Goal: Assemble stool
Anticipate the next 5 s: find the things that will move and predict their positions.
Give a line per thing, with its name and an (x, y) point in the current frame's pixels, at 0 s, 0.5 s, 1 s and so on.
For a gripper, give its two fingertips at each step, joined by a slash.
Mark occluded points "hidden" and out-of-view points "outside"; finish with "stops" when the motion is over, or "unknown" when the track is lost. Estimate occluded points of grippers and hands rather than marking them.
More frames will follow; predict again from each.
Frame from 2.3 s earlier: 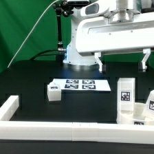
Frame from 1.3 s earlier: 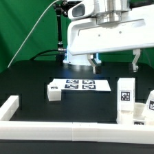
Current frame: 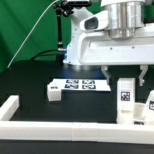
white tagged stool leg: (126, 97) (125, 97) (126, 97) (127, 98) (128, 98) (128, 98) (128, 99) stops
white tagged stool leg: (152, 106) (152, 106) (152, 107) (151, 108) (150, 109) stops
gripper: (112, 85)/(138, 85) (117, 85)/(132, 85) (117, 85)/(130, 86) (121, 85)/(128, 87) (123, 85)/(125, 87) (126, 85)/(122, 88) (130, 86)/(121, 88) (131, 86)/(122, 88) (135, 78)/(123, 83) (130, 79)/(132, 82) (127, 79)/(144, 80)

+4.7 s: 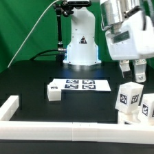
white tagged stool leg: (129, 99) (129, 99) (129, 99) (129, 99) (129, 99) (129, 99) (128, 99) (124, 100) stops
gripper: (129, 79)/(140, 81) (125, 80)/(145, 80) (118, 81)/(149, 80) (114, 82)/(145, 80) (112, 85)/(138, 82) (112, 91)/(136, 87) (119, 90)/(132, 88) (118, 90)/(132, 88) (116, 89)/(132, 89) (124, 88)/(136, 89) (126, 88)/(135, 90)

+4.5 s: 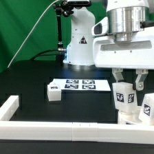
gripper: (124, 88)/(136, 89) (126, 88)/(135, 90) (129, 88)/(131, 91) (131, 89)/(126, 92) (132, 89)/(123, 92) (137, 80)/(124, 84) (135, 79)/(134, 83) (137, 76)/(152, 80) (131, 78)/outside (128, 78)/outside (125, 80)/outside

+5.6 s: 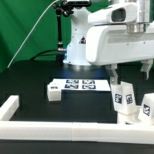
white tagged stool leg: (124, 99) (124, 99) (124, 99) (123, 100) (124, 100) (126, 100) (128, 100) (128, 100) (129, 101) stops
white tagged stool leg: (150, 109) (150, 109) (150, 109) (150, 109) (150, 109) (149, 110) (148, 110) stops
gripper: (119, 83)/(141, 80) (113, 89)/(134, 85) (116, 91)/(129, 88) (116, 90)/(129, 89) (117, 90)/(132, 90) (120, 89)/(134, 90) (123, 88)/(134, 91) (126, 87)/(131, 91) (132, 89)/(129, 92) (133, 89)/(126, 92) (139, 83)/(130, 90)

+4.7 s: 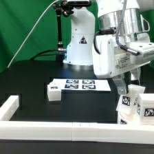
white tagged stool leg: (130, 101) (130, 101) (130, 101) (130, 101) (130, 101) (130, 101) (130, 101) (130, 101) (130, 101) (128, 101) (126, 101)
gripper: (134, 89)/(126, 93) (138, 82)/(132, 89) (133, 82)/(142, 89) (128, 82)/(151, 86) (122, 86)/(153, 87) (122, 88)/(152, 86) (119, 90)/(144, 86) (117, 93)/(140, 89) (122, 93)/(135, 91) (120, 92)/(135, 91) (120, 91)/(136, 92)

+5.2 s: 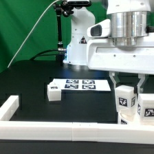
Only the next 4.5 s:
gripper: (122, 91)/(135, 93) (123, 90)/(134, 93) (125, 90)/(130, 94) (129, 90)/(127, 94) (131, 90)/(125, 94) (133, 90)/(125, 93) (130, 83)/(119, 90) (111, 72)/(102, 78) (104, 75)/(97, 81) (79, 83)/(73, 89)

